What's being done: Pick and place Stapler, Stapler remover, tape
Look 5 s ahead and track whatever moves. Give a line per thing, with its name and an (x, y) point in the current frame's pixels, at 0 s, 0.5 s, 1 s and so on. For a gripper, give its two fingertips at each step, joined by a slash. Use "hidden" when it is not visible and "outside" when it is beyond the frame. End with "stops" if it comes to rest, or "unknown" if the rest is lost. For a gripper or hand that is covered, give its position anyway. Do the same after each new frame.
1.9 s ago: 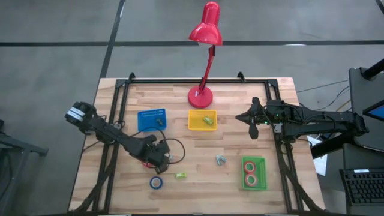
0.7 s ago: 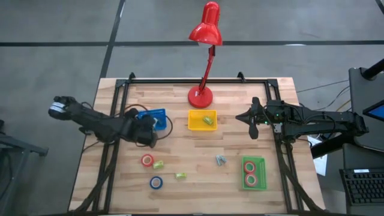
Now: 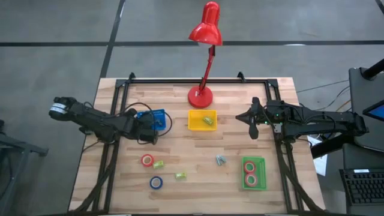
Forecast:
robot's left gripper: (147, 121)/(149, 123) (152, 118)/(154, 120) (160, 121)/(162, 123) (162, 123)/(164, 125) (167, 128)/(169, 130) (171, 134)/(172, 136) (177, 141)/(179, 143) (179, 153)/(180, 155) (182, 157)/(183, 160) stops

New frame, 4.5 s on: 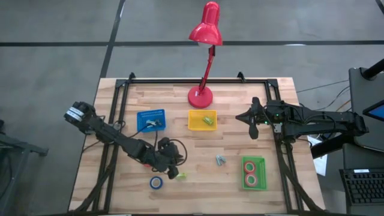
robot's left gripper: (183, 157)/(184, 160) (183, 157)/(184, 159) (183, 158)/(183, 161) (181, 164)/(182, 167) (181, 172)/(181, 180) (178, 167)/(178, 177) (186, 152)/(187, 163) (181, 167)/(181, 177) (182, 171)/(182, 181) (182, 171)/(182, 179) (184, 168)/(184, 173)

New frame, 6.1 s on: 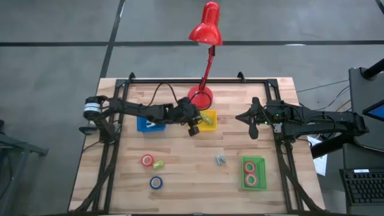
small green stapler: (202, 116) (202, 121) (202, 125) stops
robot's left gripper: (200, 113)/(201, 117) (201, 115)/(202, 120) (199, 118)/(201, 126) (176, 144)/(177, 153) (161, 160)/(162, 169) (159, 159)/(160, 168) (159, 160)/(161, 168) (159, 160)/(161, 167) (166, 159)/(167, 163) (185, 140)/(186, 145) (194, 112)/(196, 116)

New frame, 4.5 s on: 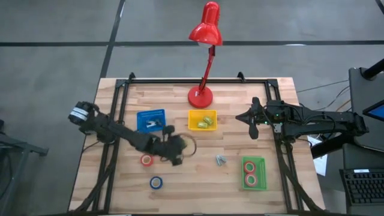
robot's left gripper: (185, 140)/(186, 145) (194, 112)/(196, 116) (198, 114)/(200, 118) (201, 116)/(203, 121) (207, 124)/(208, 133) (210, 144)/(208, 153) (218, 156)/(215, 164) (220, 162)/(216, 170) (220, 161)/(217, 166) (219, 162)/(218, 165) (215, 163)/(215, 163)

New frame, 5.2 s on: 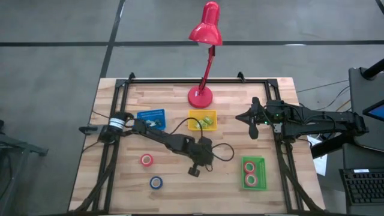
robot's left gripper: (208, 162)/(208, 162) (184, 145)/(184, 145) (160, 123)/(160, 124) (154, 120)/(154, 120) (154, 119)/(154, 120) (156, 119)/(159, 123) (163, 121)/(166, 126) (162, 124)/(164, 129) (166, 131)/(168, 136) (167, 144)/(168, 149) (166, 145)/(166, 151)

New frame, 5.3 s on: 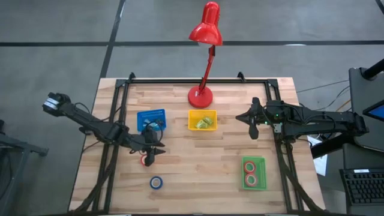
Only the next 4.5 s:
red tape roll: (147, 160) hidden hidden (147, 160) (147, 160) (147, 160) (147, 160) (148, 160) (153, 158) (159, 156)
robot's left gripper: (164, 146)/(165, 151) (167, 152)/(166, 157) (162, 168)/(161, 173) (147, 167)/(148, 171) (146, 166)/(147, 171) (145, 167)/(145, 172) (147, 163)/(148, 170) (149, 163)/(150, 168) (152, 162)/(153, 164) (159, 159)/(160, 162)

